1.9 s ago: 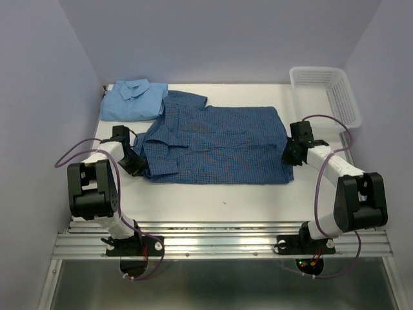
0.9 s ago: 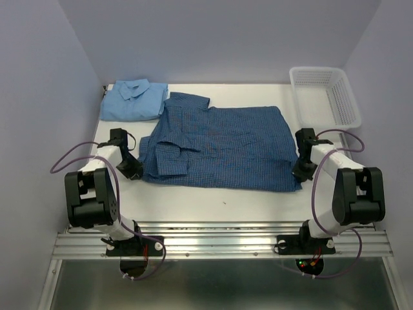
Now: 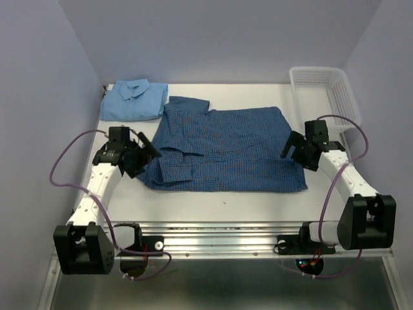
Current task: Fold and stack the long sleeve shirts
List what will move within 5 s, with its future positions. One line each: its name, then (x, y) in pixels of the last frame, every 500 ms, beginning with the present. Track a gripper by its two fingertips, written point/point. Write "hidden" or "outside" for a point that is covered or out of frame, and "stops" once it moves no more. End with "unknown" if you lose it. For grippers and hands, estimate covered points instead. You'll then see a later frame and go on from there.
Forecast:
robot's left gripper: (144, 169)/(160, 155) (135, 165)/(148, 149) (125, 169)/(137, 152) (132, 173)/(144, 156) (137, 177)/(150, 161) (154, 178)/(166, 163) (146, 177)/(157, 160) (140, 170)/(151, 154) (135, 170)/(147, 154) (131, 163)/(145, 147) (127, 162)/(142, 147)
robot's right gripper: (281, 157)/(301, 166) (187, 176)/(200, 162) (166, 181)/(171, 173) (173, 166)/(175, 162) (170, 187)/(178, 170) (181, 174)/(183, 172) (210, 140)/(210, 139) (228, 133)/(228, 133) (238, 156)/(238, 156) (206, 110)/(224, 96) (188, 168)/(207, 156)

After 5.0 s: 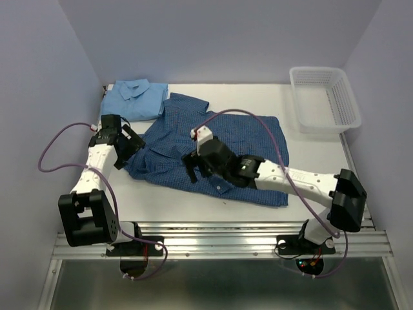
robot's left gripper: (127, 162)/(142, 148) (134, 168)/(149, 155) (134, 168)/(149, 154) (134, 169)/(150, 155) (135, 169)/(150, 155) (137, 177)/(152, 164) (138, 181)/(153, 167) (132, 183)/(148, 170) (125, 188)/(142, 174) (123, 186)/(140, 172) (131, 178)/(147, 163)
robot's right gripper: (188, 168)/(207, 156) (233, 176)/(252, 170) (244, 135)/(265, 136) (227, 167)/(245, 172) (223, 166)/(239, 173) (229, 157)/(239, 161) (237, 155)/(237, 155) (264, 152)/(264, 152) (280, 158)/(280, 158) (279, 165)/(279, 165) (277, 169)/(283, 172)

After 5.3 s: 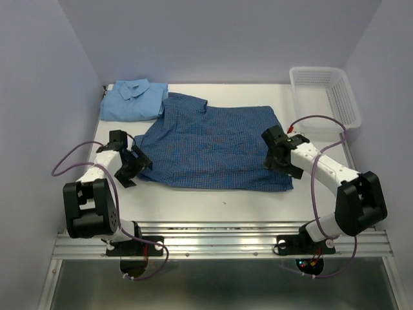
dark blue checked shirt: (212, 145) (212, 145) (212, 145) (212, 146) (213, 155) (213, 165) (213, 165) (213, 165) (213, 165) (213, 165) (218, 168)
robot's left gripper: (135, 183)/(150, 169) (132, 184)/(147, 169) (154, 159)/(170, 147) (153, 172)/(168, 160) (155, 183)/(170, 170) (146, 160)/(164, 147) (167, 84)/(183, 78) (167, 98)/(183, 95) (175, 105)/(175, 105) (180, 99)/(180, 99) (195, 129)/(195, 129)
robot's right gripper: (273, 170)/(295, 176) (250, 154)/(271, 159) (249, 164)/(269, 168) (252, 169)/(272, 173) (256, 179)/(274, 188) (255, 165)/(275, 173) (252, 151)/(272, 155) (252, 147)/(272, 151) (251, 149)/(271, 155) (254, 159)/(274, 165) (257, 155)/(277, 161)

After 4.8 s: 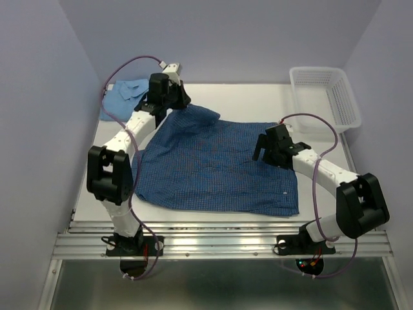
dark blue checked shirt: (214, 165) (223, 174) (221, 175) (220, 174) (220, 174) (214, 164) (213, 161) (214, 165) (216, 167) (217, 168) (215, 164)
robot's left gripper: (189, 100)/(189, 100) (205, 172)/(205, 172) (196, 175)/(212, 175) (155, 147)/(175, 139) (146, 155)/(165, 145) (159, 159)/(176, 150) (164, 129)/(180, 120) (169, 137)/(185, 129) (168, 138)/(184, 133) (178, 131)/(178, 131) (175, 106)/(175, 106)
robot's right gripper: (256, 157)/(276, 163) (250, 151)/(270, 155) (205, 121)/(222, 117) (177, 124)/(194, 117) (184, 127)/(184, 127) (178, 78)/(178, 78) (182, 61)/(182, 60) (190, 87)/(190, 87) (194, 94)/(213, 92) (236, 90)/(257, 93) (254, 117)/(273, 120)

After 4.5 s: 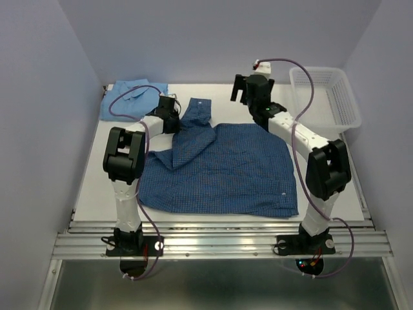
dark blue checked shirt: (217, 168) (215, 164) (213, 161) (212, 161) (212, 162) (213, 160) (215, 158) (218, 157) (221, 166) (223, 171) (224, 174)
robot's left gripper: (178, 131)/(178, 131) (175, 106)/(175, 106) (169, 79)/(169, 79) (173, 81)/(173, 81) (174, 84)/(174, 84) (175, 85)/(175, 85) (178, 70)/(178, 70) (173, 100)/(173, 100) (160, 137)/(160, 137) (157, 154)/(157, 154) (160, 165)/(160, 165)
robot's right gripper: (236, 90)/(257, 93) (254, 117)/(273, 120) (260, 115)/(278, 119) (268, 119)/(281, 123) (267, 122)/(280, 126) (273, 125)/(273, 125) (279, 112)/(279, 112) (285, 124)/(285, 124) (284, 143)/(284, 143) (291, 146)/(291, 146) (288, 164)/(289, 164)

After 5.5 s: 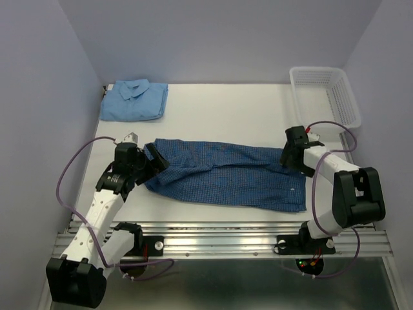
robot's left gripper: (152, 173)/(168, 163) (133, 150)/(150, 136) (138, 153)/(154, 139) (136, 154)/(152, 140) (146, 153)/(162, 140) (157, 150)/(172, 139) (160, 151)/(175, 140) (157, 151)/(173, 140) stops
robot's right gripper: (286, 166)/(306, 174) (222, 144)/(241, 137) (175, 156)/(183, 142) (181, 160)/(181, 160) (220, 137)/(220, 137) (252, 141)/(253, 141) (233, 160)/(241, 158) (227, 161)/(247, 156) (245, 161)/(265, 162) (252, 169)/(257, 169) (269, 158)/(269, 158)

